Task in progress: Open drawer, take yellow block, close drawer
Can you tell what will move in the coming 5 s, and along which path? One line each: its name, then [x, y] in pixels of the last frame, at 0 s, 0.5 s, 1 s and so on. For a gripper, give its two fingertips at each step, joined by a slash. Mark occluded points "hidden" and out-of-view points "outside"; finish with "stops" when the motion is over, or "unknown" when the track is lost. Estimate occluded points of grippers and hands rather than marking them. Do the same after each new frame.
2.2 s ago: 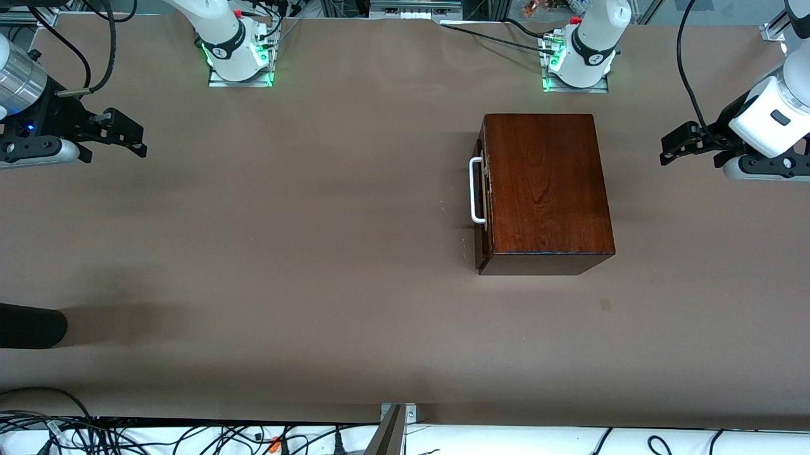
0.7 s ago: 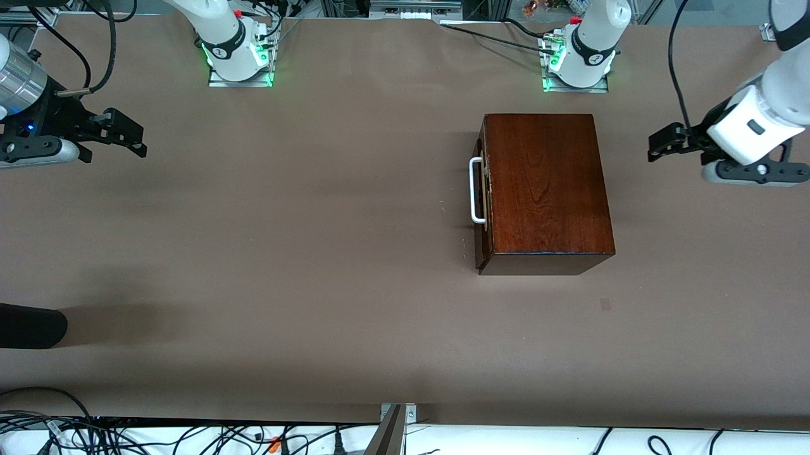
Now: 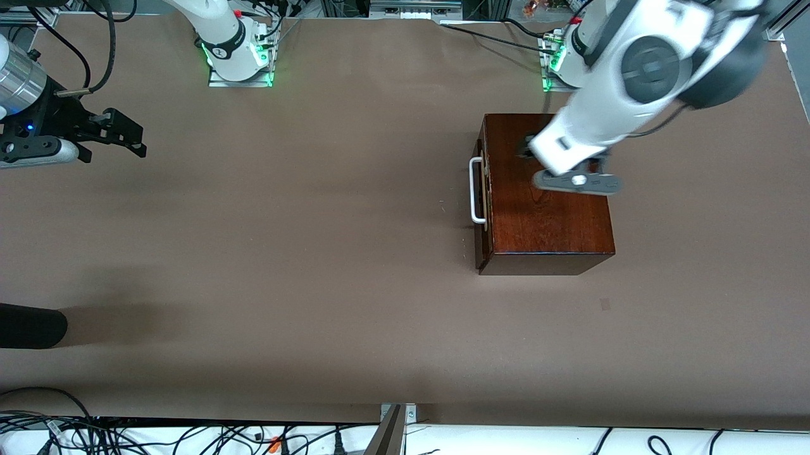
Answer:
wooden drawer with white handle: [532, 191] [532, 191] [532, 191] [532, 191] [532, 191] [529, 191] [521, 191] [514, 191] [506, 191] [498, 191] [492, 191]
yellow block: hidden hidden hidden hidden hidden hidden [494, 185] [486, 185] [479, 185] [470, 185] [464, 185]
robot's left gripper: [526, 158]/[571, 162] [450, 163]/[490, 168] [438, 172]/[474, 171] [438, 182]/[473, 180] [439, 185]/[474, 182] [438, 190]/[472, 186] [428, 191]/[463, 187] [420, 192]/[454, 187] [411, 192]/[446, 187] [403, 192]/[438, 187] [397, 191]/[432, 186]

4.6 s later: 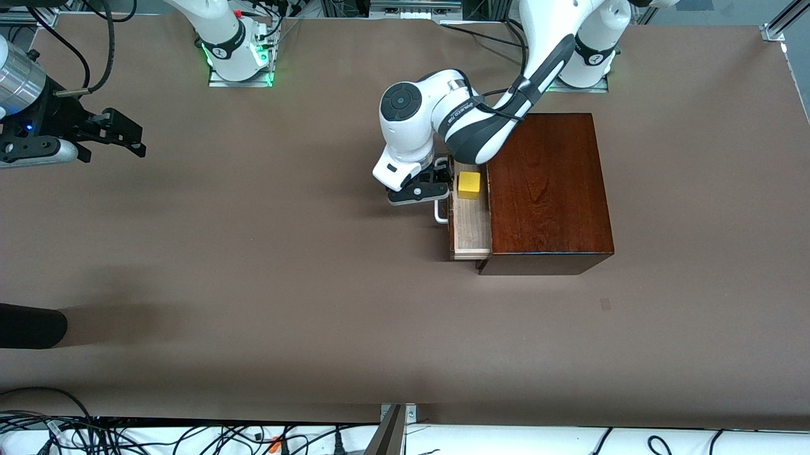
robot's left gripper: [402, 192]/[437, 187] [391, 191]/[426, 187] [394, 185]/[431, 181] [448, 193]/[490, 191] [554, 195]/[604, 198] [644, 171]/[695, 179] [660, 176]/[709, 180] [672, 154]/[724, 157] stops
robot's right gripper: [92, 158]/[142, 153] [91, 158]/[141, 153] [91, 158]/[141, 153] [89, 158]/[139, 154] [117, 159]/[166, 152] [201, 153]/[247, 135] [332, 141]/[366, 112] [427, 166]/[444, 133] [452, 183]/[458, 153] [452, 192]/[455, 163] [451, 197]/[454, 168]

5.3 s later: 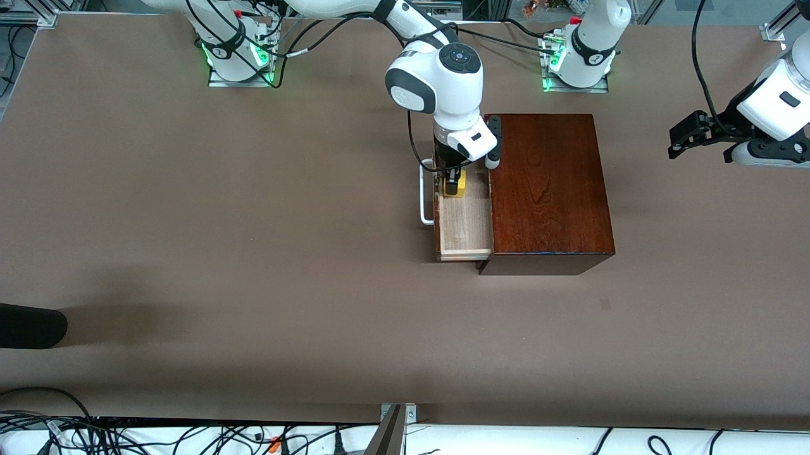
yellow block: [453, 185] [441, 187] [430, 189] [317, 238] [245, 242] [213, 249] [217, 248] [220, 240] stops
robot's left gripper: [672, 154]/[724, 157] [672, 154]/[724, 157] [672, 154]/[724, 157] [672, 154]/[724, 157] [672, 154]/[723, 157] [627, 139]/[675, 150] [523, 119]/[561, 145] [425, 135]/[443, 174] [387, 172]/[388, 208] [403, 174]/[398, 208] [421, 173]/[417, 207]
robot's right gripper: [451, 195]/[453, 175] [452, 190]/[454, 173] [424, 198]/[432, 178] [300, 247]/[319, 227] [222, 247]/[244, 231] [197, 253]/[219, 242] [204, 247]/[224, 241] [210, 241]/[229, 238] [209, 242]/[230, 239] [178, 255]/[213, 250] [156, 230]/[196, 223]

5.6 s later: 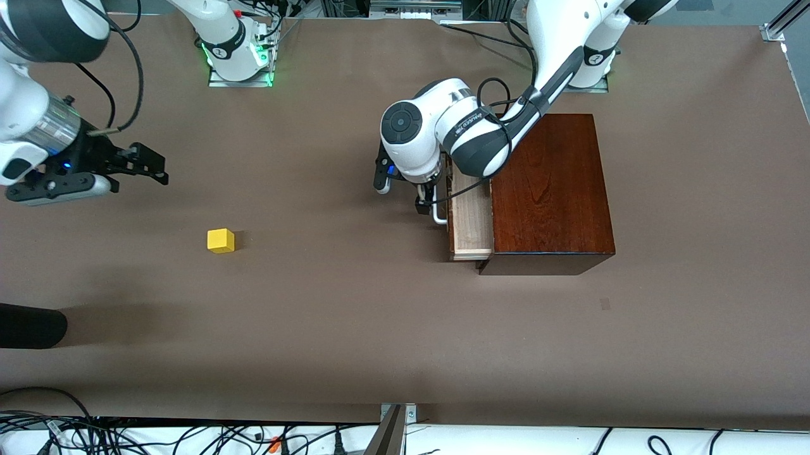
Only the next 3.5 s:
wooden drawer with white handle: [496, 191] [508, 191] [521, 191] stops
robot's left gripper: [435, 172]/[430, 206] [453, 170]/[450, 205] [460, 172]/[457, 207] [465, 174]/[463, 209] [459, 173]/[461, 210] [491, 173]/[516, 209] [588, 170]/[631, 201] [675, 177]/[729, 189]
robot's right gripper: [119, 188]/[164, 181] [84, 180]/[134, 174] [89, 175]/[138, 169] stops

